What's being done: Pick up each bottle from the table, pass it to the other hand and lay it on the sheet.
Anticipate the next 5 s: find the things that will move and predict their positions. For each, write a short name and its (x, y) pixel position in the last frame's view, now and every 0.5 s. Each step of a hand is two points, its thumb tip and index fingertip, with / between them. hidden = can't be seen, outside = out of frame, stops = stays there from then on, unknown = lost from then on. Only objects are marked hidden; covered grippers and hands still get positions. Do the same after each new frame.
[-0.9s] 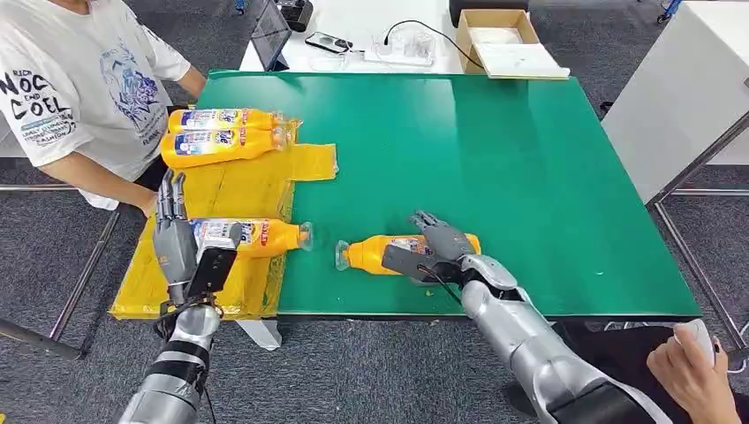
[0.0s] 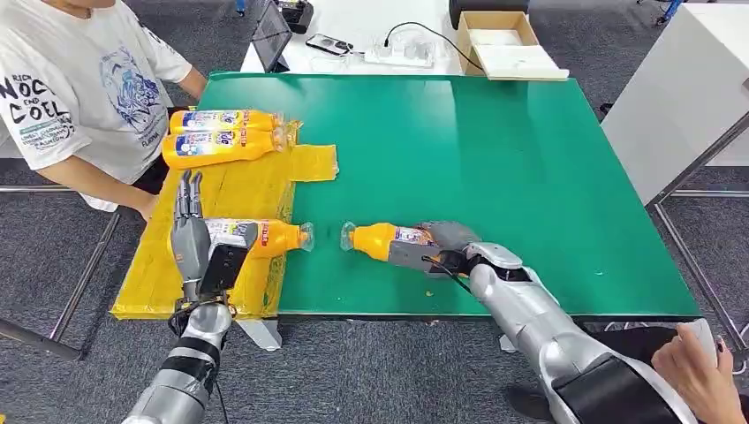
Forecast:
orange juice bottle: (410, 246) (386, 214) (435, 173) (424, 187) (394, 205) (336, 231) (307, 244) (301, 239) (276, 197) (243, 211) (209, 226)
orange juice bottle: (235, 238) (235, 238) (235, 238) (220, 196) (211, 171) stops
left robot hand: (253, 226)/(198, 173) (264, 227)/(209, 177) (291, 233)/(234, 179) (327, 250)/(298, 178) (347, 259)/(333, 178) (345, 257)/(327, 182) (339, 255)/(324, 190) (336, 247)/(321, 212) (314, 203)/(281, 178) (276, 220)/(256, 187) (238, 238)/(231, 197)
right robot hand: (404, 258)/(417, 226) (405, 242)/(414, 208) (435, 219)/(470, 169) (424, 231)/(459, 180) (398, 249)/(430, 197) (350, 273)/(372, 220) (325, 283)/(342, 230) (316, 281)/(336, 225) (298, 285)/(322, 211) (322, 272)/(337, 197) (345, 259)/(352, 184)
left person's hand: (160, 201)/(154, 221) (158, 197)/(151, 218) (178, 166)/(199, 177) (165, 158)/(179, 174) (157, 161)/(164, 180) (154, 179)/(155, 200) (153, 189)/(151, 212) (153, 189)/(151, 212) (153, 189)/(151, 211) (154, 187)/(152, 208) (154, 185)/(153, 205)
right person's hand: (721, 344)/(680, 328) (747, 344)/(731, 330) outside outside outside outside outside outside (692, 334)/(655, 330) (649, 340)/(614, 333) (606, 346)/(572, 335)

